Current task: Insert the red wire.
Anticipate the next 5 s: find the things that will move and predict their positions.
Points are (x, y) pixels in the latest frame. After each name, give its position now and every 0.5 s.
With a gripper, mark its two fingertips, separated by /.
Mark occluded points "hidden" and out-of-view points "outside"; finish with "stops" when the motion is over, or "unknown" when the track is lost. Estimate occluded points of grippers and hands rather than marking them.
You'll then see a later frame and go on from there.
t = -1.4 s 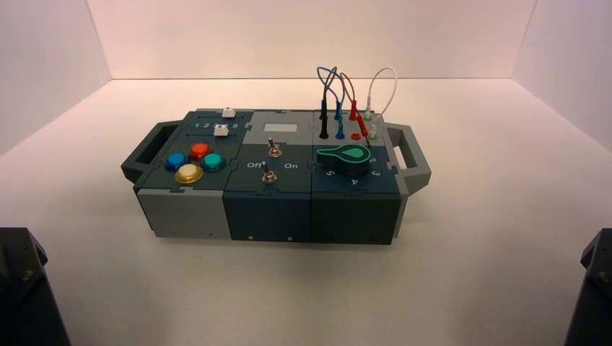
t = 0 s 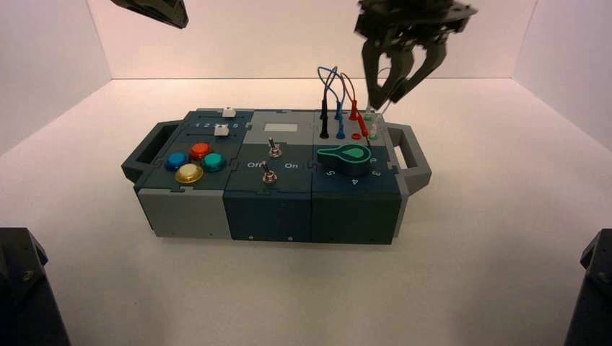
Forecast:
red wire plug: (361, 124) (361, 124) (359, 127) (355, 118) stops
robot's right gripper: (361, 106)/(408, 89) (338, 121)/(382, 103) (345, 135)/(373, 122) (351, 122)/(360, 118) (350, 121)/(359, 117) (348, 119)/(357, 115) (349, 119)/(358, 115) (348, 120)/(358, 116) (348, 122)/(357, 118) (352, 122)/(361, 118) (353, 122)/(362, 118)

